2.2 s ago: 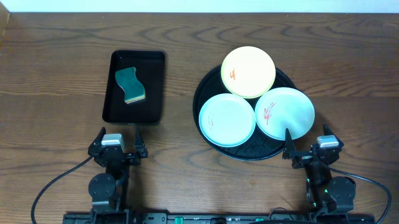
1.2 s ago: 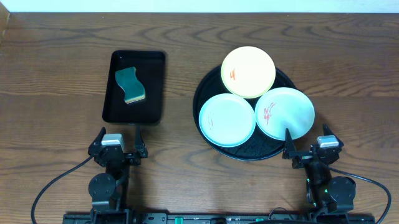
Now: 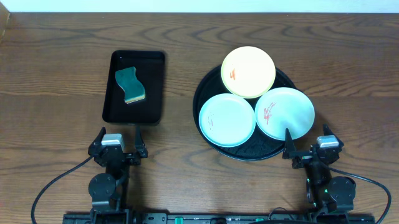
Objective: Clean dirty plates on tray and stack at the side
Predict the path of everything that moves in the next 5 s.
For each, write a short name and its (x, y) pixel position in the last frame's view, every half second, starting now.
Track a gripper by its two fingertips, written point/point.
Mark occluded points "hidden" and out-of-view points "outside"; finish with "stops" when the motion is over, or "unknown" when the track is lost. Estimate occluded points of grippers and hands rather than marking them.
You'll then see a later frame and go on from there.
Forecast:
robot's left gripper: (105, 128)/(137, 127) (105, 128)/(137, 127) (105, 128)/(137, 127) (105, 128)/(137, 127) (105, 123)/(137, 123) (105, 109)/(143, 117) (113, 65)/(145, 70) (88, 58)/(120, 50) (100, 60)/(128, 50) (114, 86)/(138, 75) (119, 91)/(141, 79)

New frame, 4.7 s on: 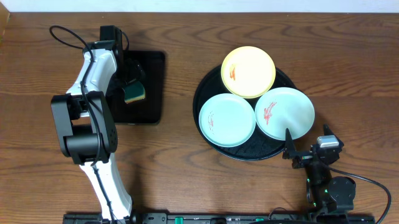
green and yellow sponge: (130, 85) (130, 85) (130, 85) (129, 84) (124, 75) (124, 67) (126, 72) (122, 62) (122, 58) (117, 50) (122, 57)
robot's left gripper: (116, 89)/(139, 78) (118, 91)/(140, 80) (120, 91)/(139, 81) (125, 88)/(132, 84) (120, 71)/(123, 70) (119, 62)/(122, 60) (127, 75)/(129, 74) (114, 53)/(117, 52) (125, 70)/(128, 69) (107, 45)/(110, 43) (126, 71)/(129, 70)

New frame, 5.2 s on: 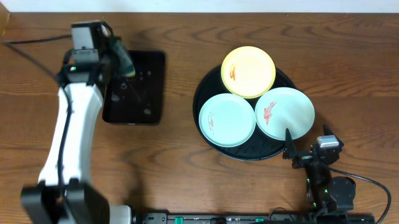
green and yellow sponge: (123, 59) (130, 65) (135, 77) (131, 69) (137, 63) (169, 76) (204, 95) (218, 107) (218, 115) (219, 120) (222, 119)
robot's left gripper: (118, 51)/(121, 50) (131, 81)/(134, 79) (112, 50)/(115, 48) (132, 76)/(135, 75) (130, 59)/(133, 58) (170, 73)/(173, 73) (212, 91)/(215, 90) (222, 105)/(229, 103) (220, 109)/(232, 105) (218, 117)/(227, 115) (223, 113)/(230, 111)
robot's right gripper: (287, 129)/(322, 125) (287, 129)/(322, 125) (287, 129)/(321, 125) (293, 125)/(331, 116) (291, 101)/(329, 88) (263, 71)/(279, 70) (241, 87)/(264, 88) (244, 85)/(269, 87) (246, 84)/(271, 86) (253, 85)/(262, 85) (240, 102)/(251, 100)

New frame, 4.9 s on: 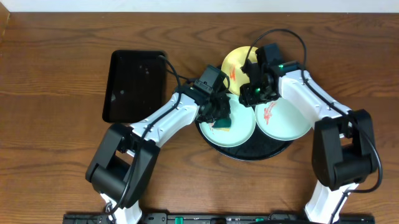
green and yellow sponge: (221, 118) (224, 121) (225, 121) (228, 121) (231, 121) (221, 118) (211, 116) (213, 103) (220, 110) (217, 114) (208, 104)
light blue plate: (227, 120) (227, 120) (227, 120) (227, 120) (227, 120) (224, 118) (222, 116) (221, 116) stops
yellow plate: (248, 72) (248, 72) (248, 72) (248, 72) (248, 72) (253, 74) stops
light blue plate with red smear: (285, 114) (285, 114) (285, 114) (285, 114) (285, 114) (282, 120) (279, 127) (279, 127) (279, 126) (278, 127) (276, 128)
robot's left gripper: (221, 113)/(229, 111) (223, 119)/(231, 116) (221, 120)/(234, 115) (219, 116)/(236, 112) (224, 118)/(233, 117) (222, 120)/(225, 120) (206, 114)/(209, 114) (201, 94)/(203, 93) (218, 112)/(221, 111) (209, 112)/(212, 111) (191, 106)/(194, 106)
robot's right gripper: (240, 101)/(251, 99) (243, 104)/(251, 102) (247, 107)/(248, 107) (246, 107)/(248, 107) (246, 107)/(248, 107) (247, 108)/(248, 107) (246, 109)/(246, 109) (246, 109)/(246, 109) (246, 109)/(246, 109) (245, 109)/(245, 109) (242, 109)/(242, 109)

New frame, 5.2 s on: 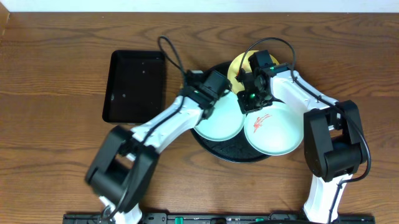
green and yellow sponge: (204, 100) (207, 107) (208, 120) (183, 89) (151, 85) (125, 87) (125, 88) stops
light blue plate: (218, 114) (218, 116) (218, 116) (217, 116) (219, 105) (222, 89) (219, 73) (220, 72) (243, 58) (285, 61) (332, 67)
robot's left gripper: (187, 100)/(189, 100) (214, 108)/(216, 108) (199, 117)/(201, 117) (181, 100)/(183, 100) (131, 79)/(134, 78) (113, 84)/(115, 83) (115, 85)/(117, 84) stops
robot's right gripper: (243, 109)/(243, 109) (243, 109)/(243, 109) (243, 109)/(243, 109) (241, 109)/(241, 109) (241, 98)/(241, 98) (253, 74)/(253, 74) (229, 59)/(229, 59) (226, 57)/(226, 57) (266, 47)/(266, 47) (360, 59)/(360, 59) (355, 81)/(356, 82)

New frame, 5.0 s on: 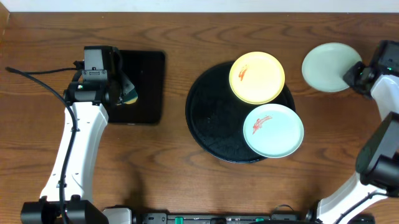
green and yellow sponge: (127, 90) (127, 90) (127, 90) (127, 90) (127, 90) (131, 90) (139, 90) (148, 91) (151, 92) (174, 90) (195, 91)
light blue plate: (332, 67) (323, 70) stops
yellow plate: (257, 78) (257, 78) (257, 78) (257, 78) (257, 78) (245, 80) (231, 87) (219, 97) stops
robot's left gripper: (116, 88)/(118, 86) (116, 88)/(118, 86) (116, 88)/(118, 86) (116, 88)/(118, 86) (116, 88)/(119, 86) (117, 88)/(120, 86) (140, 87)/(142, 86) (142, 87)/(145, 86) (147, 88)/(149, 87) (171, 85)/(173, 84) (211, 90)/(214, 90)
robot's right gripper: (355, 81)/(356, 82) (331, 67)/(346, 80) (289, 59)/(311, 70) (274, 84)/(291, 96) (273, 89)/(283, 96) (272, 91)/(272, 91) (238, 99)/(246, 101) (236, 88)/(255, 88) (238, 91)/(248, 89) (241, 90)/(241, 90) (241, 91)/(241, 91)

